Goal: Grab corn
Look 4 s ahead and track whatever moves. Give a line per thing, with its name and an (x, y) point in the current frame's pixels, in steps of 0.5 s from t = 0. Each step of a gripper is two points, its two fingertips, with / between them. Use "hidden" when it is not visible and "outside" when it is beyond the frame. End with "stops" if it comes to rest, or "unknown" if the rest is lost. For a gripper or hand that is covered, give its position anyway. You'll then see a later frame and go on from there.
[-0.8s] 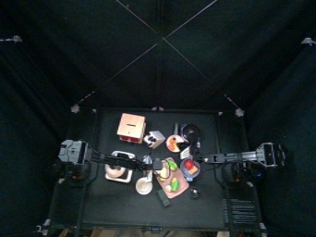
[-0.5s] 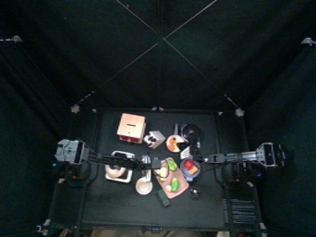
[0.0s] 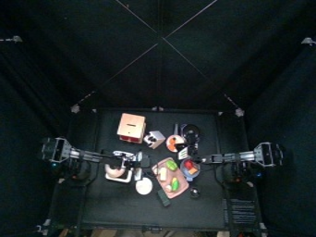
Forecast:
left gripper: (136, 166)/(136, 172) (123, 164)/(123, 171) (121, 164)/(120, 171) (118, 165)/(117, 171) (116, 165)/(115, 171) stops
right gripper: (179, 154)/(179, 159) (174, 162)/(175, 168) (173, 165)/(174, 171) (172, 168)/(174, 174) (171, 171)/(173, 178) (169, 181)/(173, 187) (169, 187)/(173, 194) stops

